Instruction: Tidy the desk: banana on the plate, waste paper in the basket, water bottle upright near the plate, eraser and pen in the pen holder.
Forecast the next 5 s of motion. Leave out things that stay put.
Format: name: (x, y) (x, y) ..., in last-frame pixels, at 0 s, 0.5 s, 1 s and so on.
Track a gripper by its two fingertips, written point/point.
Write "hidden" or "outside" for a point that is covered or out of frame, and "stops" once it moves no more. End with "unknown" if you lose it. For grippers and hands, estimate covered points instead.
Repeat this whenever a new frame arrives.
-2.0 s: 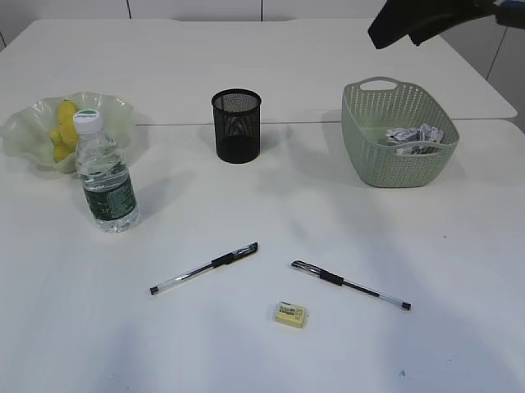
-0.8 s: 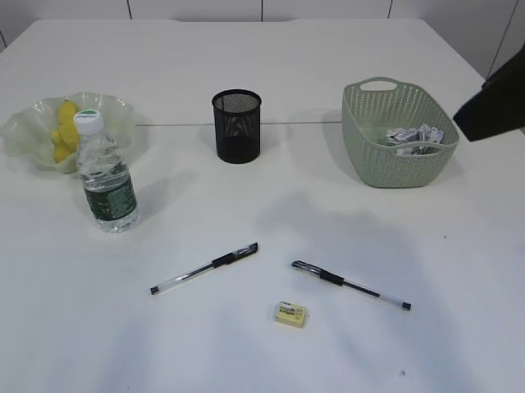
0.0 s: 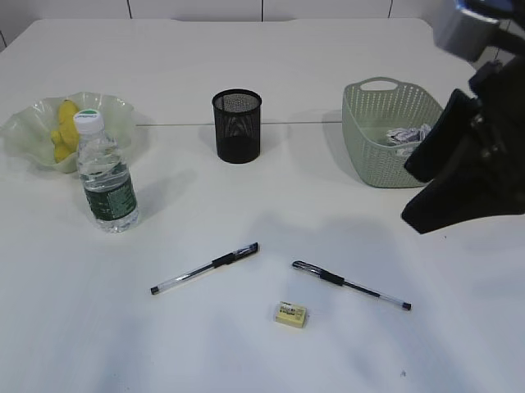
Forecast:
robot's right gripper: (414, 216)/(412, 173) (357, 276)/(357, 238) (343, 284)/(348, 251) (330, 275)/(337, 243) (325, 276)/(329, 242) (307, 302)/(311, 266) (299, 300)/(306, 265) (296, 318)/(303, 282) (288, 338)/(295, 300) (281, 340)/(290, 304) (282, 347)/(291, 310)

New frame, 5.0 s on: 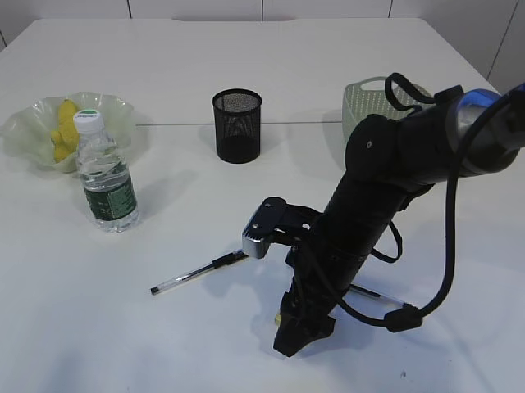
robot's right gripper: (282, 347)/(291, 310) (282, 347)/(290, 311) (286, 343)/(297, 308) (291, 337)/(303, 301) (286, 336)/(299, 298) (291, 324)/(304, 287) (295, 322)/(308, 284) (293, 322)/(306, 285) (292, 321)/(305, 287) (295, 311)/(301, 296) (293, 310)/(298, 298)

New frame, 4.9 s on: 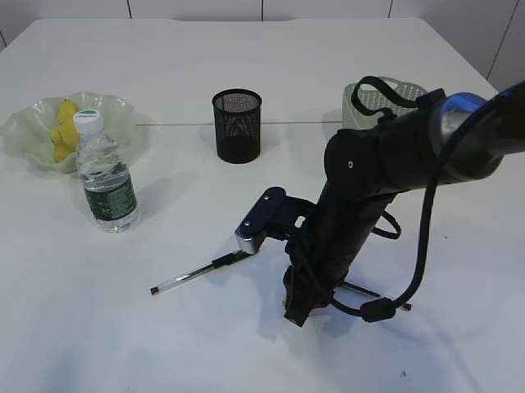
robot's right gripper: (295, 309)/(299, 298) (272, 278)/(278, 268) (237, 203)/(244, 194) (247, 109)/(257, 104) (283, 58)/(294, 55) (271, 66)/(282, 64) (265, 63)/(275, 63) (262, 76)/(272, 78) (255, 77)/(264, 83) (253, 78)/(262, 82) (246, 70)/(256, 71)

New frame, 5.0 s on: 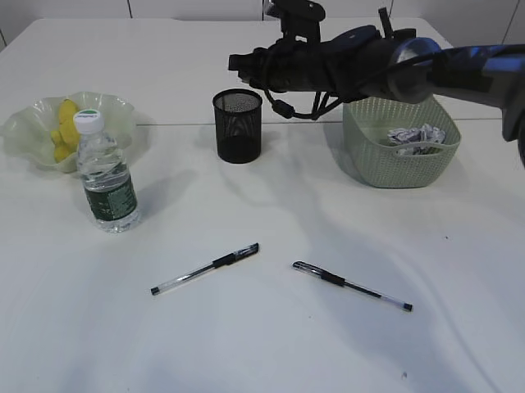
robot's right gripper: (246, 70)/(256, 71) (238, 72)/(247, 74) (236, 83)/(245, 85) (235, 83)/(247, 86) (236, 81)/(249, 84) (248, 51)/(261, 56) (253, 88)/(263, 85) (297, 59)/(309, 55) (319, 62)/(332, 57) (363, 45)/(376, 37) (438, 16)/(451, 4)

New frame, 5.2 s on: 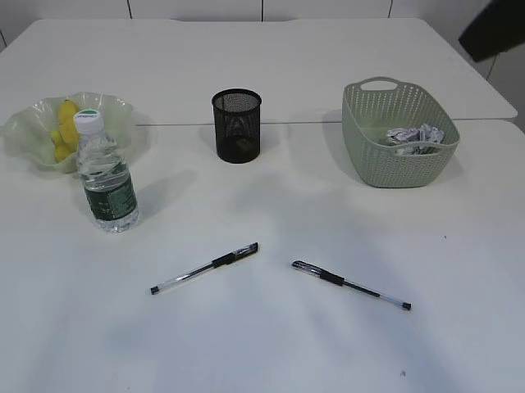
robot's right gripper: (473, 44)/(485, 30) (501, 171)/(511, 151) (447, 247)/(456, 224) (391, 279)/(401, 262) (357, 292)/(363, 275) (331, 259)/(336, 242) (324, 274)/(329, 258) (322, 280)/(327, 264) (316, 271)/(320, 256) (316, 271)/(320, 256) (316, 282)/(321, 267)

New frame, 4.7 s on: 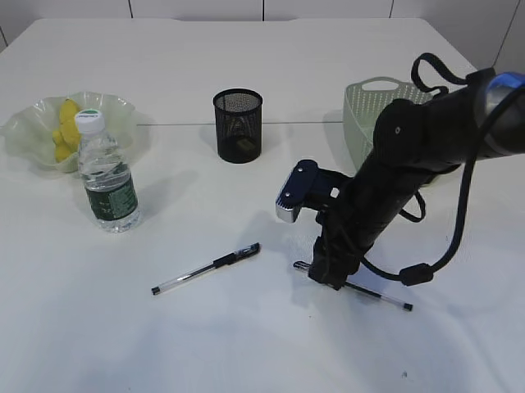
clear pen with black grip: (351, 285) (353, 287) (353, 293) (354, 294) (354, 294) (352, 291) (348, 286) (344, 281) (314, 213) (283, 143) (285, 63)
robot's right gripper: (316, 275)/(320, 260) (320, 286)/(323, 271) (329, 297)/(331, 282) (333, 301)/(335, 285) (334, 297)/(335, 287) (335, 294)/(335, 289) (332, 288)/(333, 284) (325, 279)/(325, 275) (280, 196)/(281, 193) (269, 132)/(271, 129) (281, 47)/(284, 45)

